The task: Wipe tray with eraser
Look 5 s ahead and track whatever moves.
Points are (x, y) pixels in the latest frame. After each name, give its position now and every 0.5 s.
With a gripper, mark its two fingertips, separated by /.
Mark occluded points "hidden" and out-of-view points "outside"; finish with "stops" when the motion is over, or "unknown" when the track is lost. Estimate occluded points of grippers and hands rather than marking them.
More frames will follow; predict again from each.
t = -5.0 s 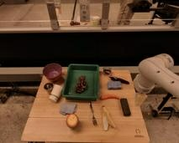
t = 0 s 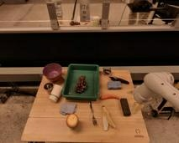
robot's right gripper: (133, 111)/(127, 92) (132, 112)/(126, 93) (132, 113)/(125, 94) (131, 114)/(124, 95) (131, 114)/(123, 96) (130, 115)/(123, 97) (130, 115)/(123, 97) (131, 116)/(123, 99) (131, 117)/(124, 100) (133, 117)/(120, 101) (132, 118)/(116, 106)

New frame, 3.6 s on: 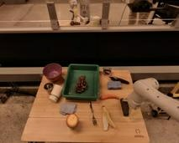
black rectangular eraser: (125, 107) (125, 107) (125, 107) (125, 107) (125, 107) (124, 105) (123, 103) (122, 101) (121, 99) (120, 97) (118, 95)
robot's right gripper: (131, 116)/(123, 99) (131, 117)/(124, 100) (133, 117)/(119, 102) (131, 117)/(114, 106) (130, 114)/(114, 104) (132, 111)/(115, 102) (132, 109)/(116, 99) (129, 107)/(118, 102) (128, 107)/(119, 102) (130, 108)/(117, 101) (128, 106)/(118, 100)

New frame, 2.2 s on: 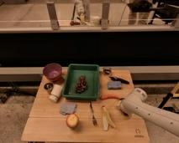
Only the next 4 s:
black rectangular eraser: (125, 107) (124, 104) (122, 102) (121, 100) (120, 98) (119, 96) (118, 94) (117, 92) (116, 90)
robot's right gripper: (131, 113)/(114, 103) (132, 110)/(116, 100) (132, 109)/(116, 99) (127, 106)/(120, 103) (131, 108)/(117, 101) (129, 107)/(118, 102) (129, 104)/(118, 98) (125, 99)/(117, 95) (123, 94)/(113, 89)

